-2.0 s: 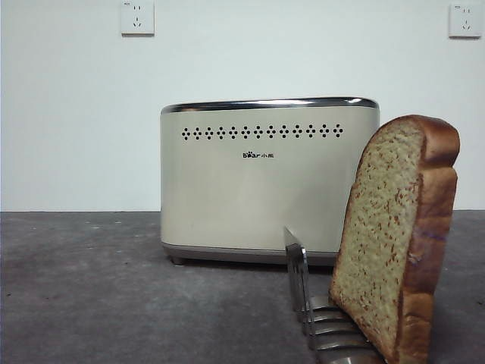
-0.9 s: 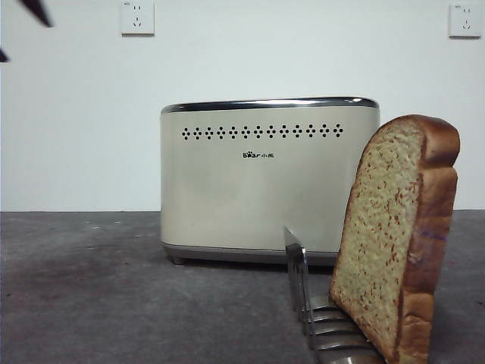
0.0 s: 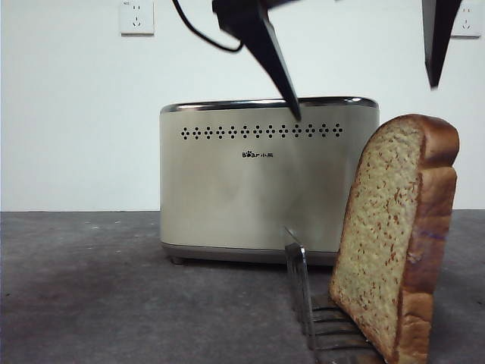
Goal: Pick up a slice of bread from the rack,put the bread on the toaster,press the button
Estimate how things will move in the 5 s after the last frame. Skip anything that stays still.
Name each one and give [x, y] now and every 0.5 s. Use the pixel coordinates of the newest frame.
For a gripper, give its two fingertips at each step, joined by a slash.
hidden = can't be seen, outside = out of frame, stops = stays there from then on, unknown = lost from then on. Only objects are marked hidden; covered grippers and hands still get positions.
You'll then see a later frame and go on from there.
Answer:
slice of bread: [394, 240] [394, 240] [376, 238] [366, 232] [325, 135] [277, 48] [248, 0] [239, 2] [259, 36] [256, 47] [254, 72]
left gripper: [299, 120]/[433, 88] [307, 175]/[442, 152] [293, 172]/[391, 155] [330, 153]/[353, 149] [309, 77]/[334, 75] outside outside outside [254, 4]/[256, 2] [250, 19]/[252, 18] [252, 51]/[255, 50]

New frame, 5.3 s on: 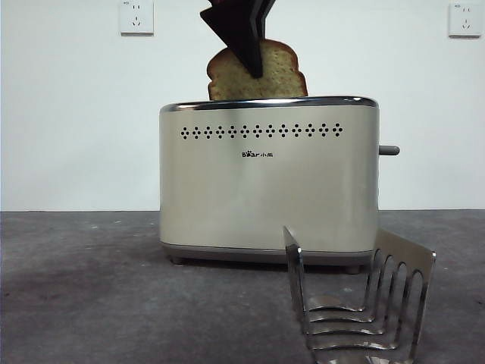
slice of bread: [258, 97] [267, 109] [268, 110] [268, 110] [268, 110] [268, 115] [268, 131] [268, 147] [268, 154] stops
grey toaster lever: [389, 151] [389, 151] [389, 151] [389, 151] [389, 151] [389, 156] [389, 171] [389, 189] [389, 200] stops
left gripper: [258, 77]/[261, 75] [270, 88]/[273, 86] [279, 75]/[286, 73] outside outside outside outside outside outside outside outside
right gripper: outside outside outside outside [389, 108]/[392, 112] [381, 140]/[384, 144] [380, 161]/[382, 165] [379, 179]/[381, 183] [378, 189]/[380, 193] [380, 190]/[383, 194] [383, 191]/[386, 195]

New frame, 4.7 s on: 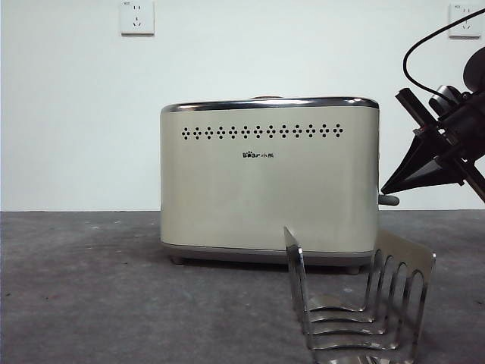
slice of bread: [268, 154] [267, 153] [261, 107] [257, 114] stops
grey toaster lever: [389, 200] [389, 199] [389, 152] stops
right gripper: [381, 190]/[383, 194] [385, 191]/[388, 195] [400, 201]/[403, 204] [406, 115]/[409, 119] outside outside outside outside [474, 50]/[478, 52] [464, 43]/[469, 46] [458, 39]/[462, 42]

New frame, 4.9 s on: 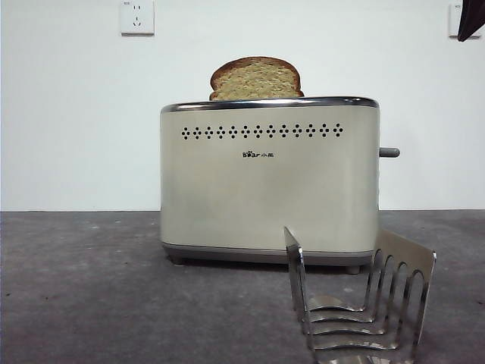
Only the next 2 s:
right gripper: [458, 39]/[462, 42] [458, 39]/[462, 42] [458, 39]/[462, 42] [467, 38]/[472, 40] [474, 37]/[478, 39]

